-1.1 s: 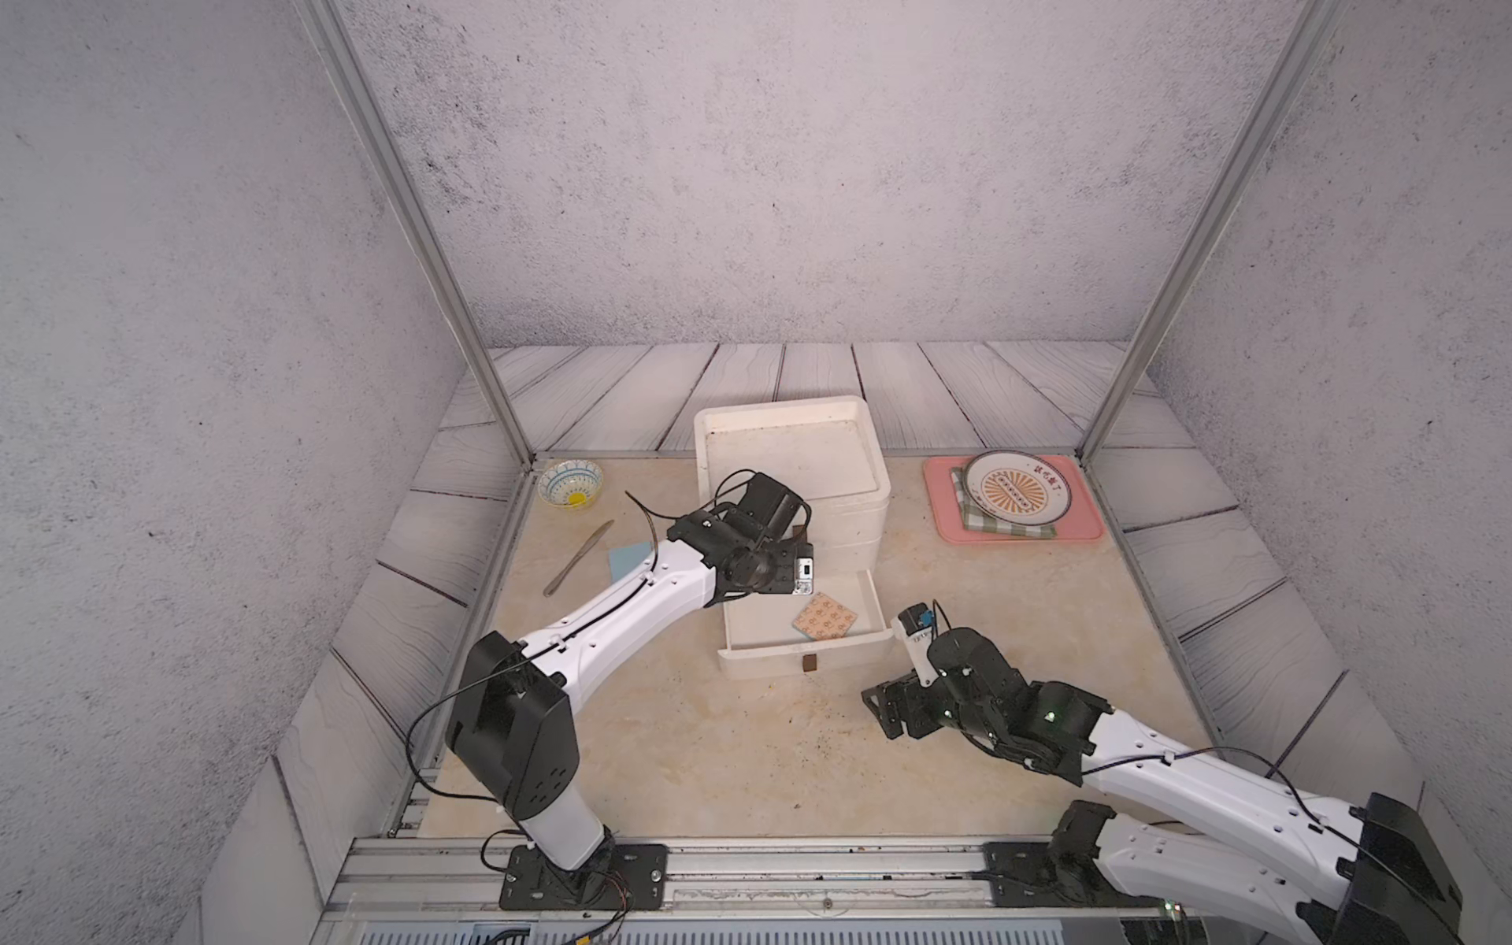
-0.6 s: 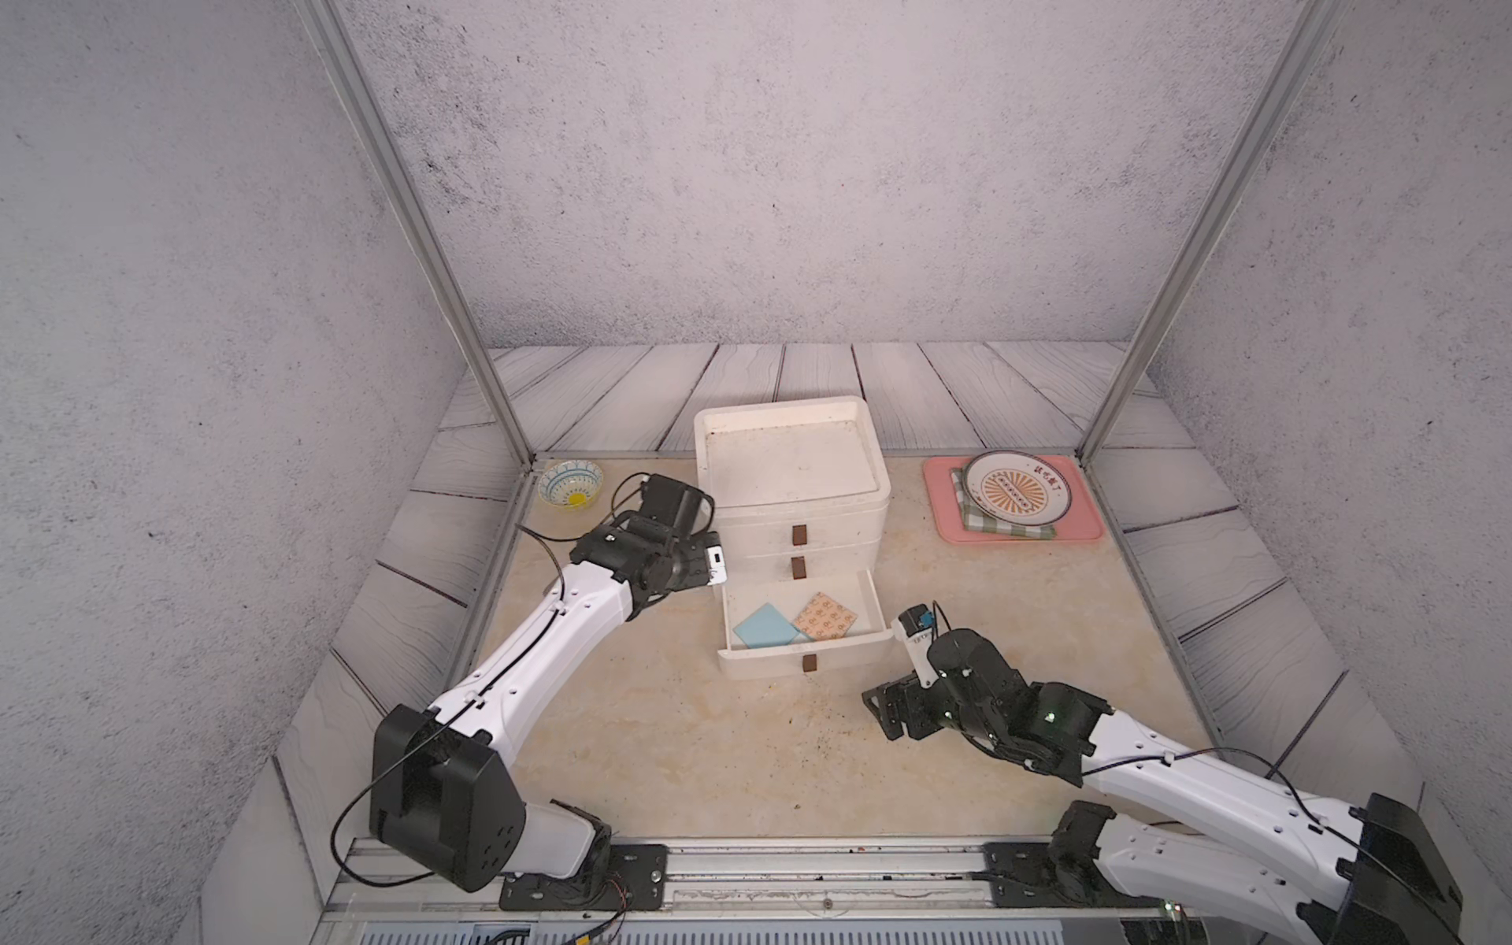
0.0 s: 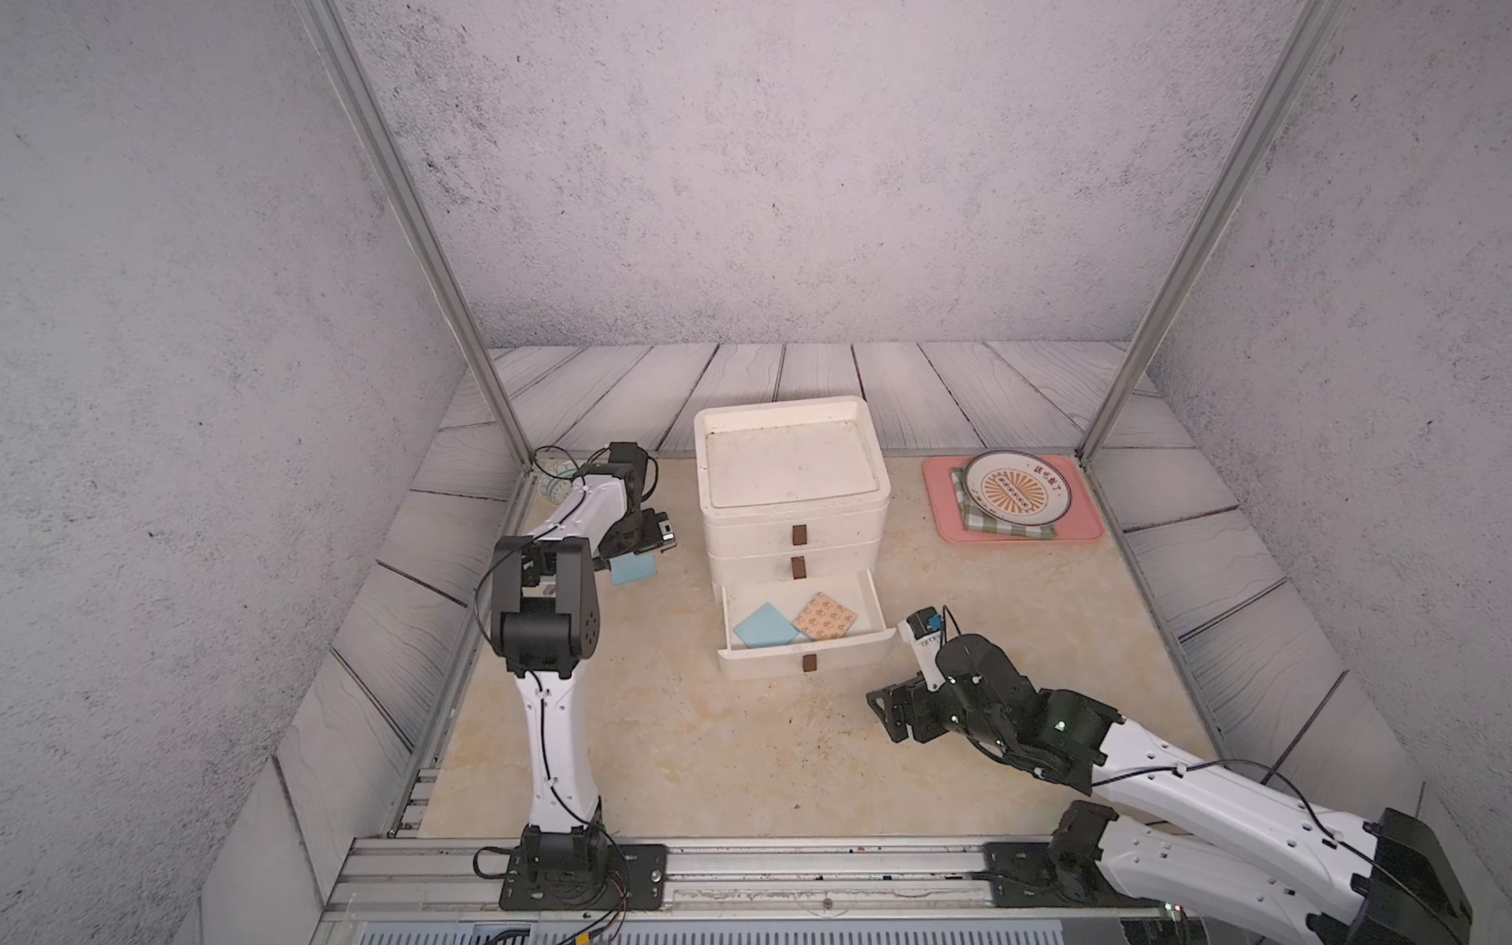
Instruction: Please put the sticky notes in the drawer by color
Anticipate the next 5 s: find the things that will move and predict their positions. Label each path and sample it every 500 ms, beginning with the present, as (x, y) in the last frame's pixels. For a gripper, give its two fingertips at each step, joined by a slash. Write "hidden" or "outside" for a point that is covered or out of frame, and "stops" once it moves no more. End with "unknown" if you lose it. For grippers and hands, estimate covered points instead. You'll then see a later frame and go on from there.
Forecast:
blue sticky note pad: (631, 562) (631, 562) (631, 562) (654, 513) hidden (835, 615) (836, 617) (836, 616) (835, 615) (822, 597) hidden
white drawer with brown handle: (803, 626) (803, 626) (803, 626) (803, 626) (803, 626) (803, 626) (803, 626) (803, 626) (803, 624) (798, 602) (791, 575)
robot's left gripper: (609, 565)/(660, 549) (606, 577)/(656, 561) (616, 577)/(651, 563) (656, 511)/(701, 502) (748, 570)/(793, 570) (769, 581)/(816, 584) (727, 532)/(785, 537) (771, 439)/(823, 448) (766, 458)/(815, 465) (764, 463)/(812, 468) (758, 467)/(806, 472)
robot's right gripper: (869, 697)/(920, 677) (872, 702)/(923, 681) (878, 696)/(929, 676) (878, 695)/(930, 676) (876, 694)/(928, 676) (883, 695)/(935, 677) (864, 698)/(912, 682) (841, 683)/(861, 677) (832, 679)/(840, 677) (808, 630)/(815, 628) (790, 585)/(797, 583)

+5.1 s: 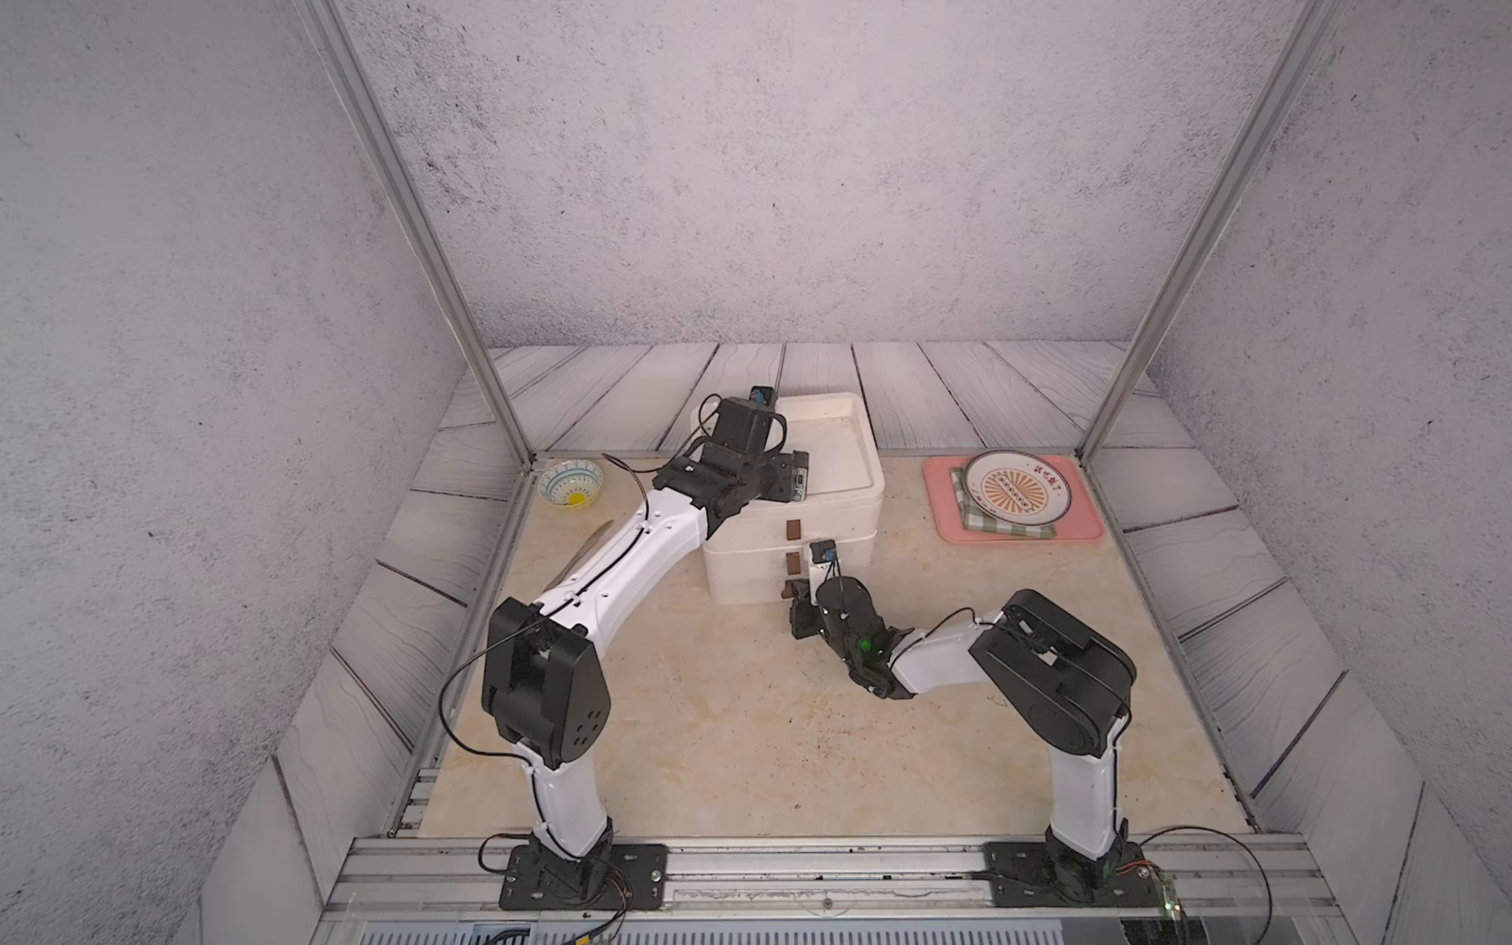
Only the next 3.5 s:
robot's left gripper: (756, 468)/(805, 473) (678, 504)/(735, 503) (528, 630)/(597, 604) (543, 628)/(605, 612) (572, 588)/(629, 582) stops
robot's right gripper: (791, 586)/(799, 584) (863, 570)/(906, 558) (1017, 579)/(1093, 595) (1021, 598)/(1086, 613) (998, 572)/(1060, 577) (995, 578)/(1054, 582) (980, 578)/(1036, 579) (979, 579)/(1036, 579)

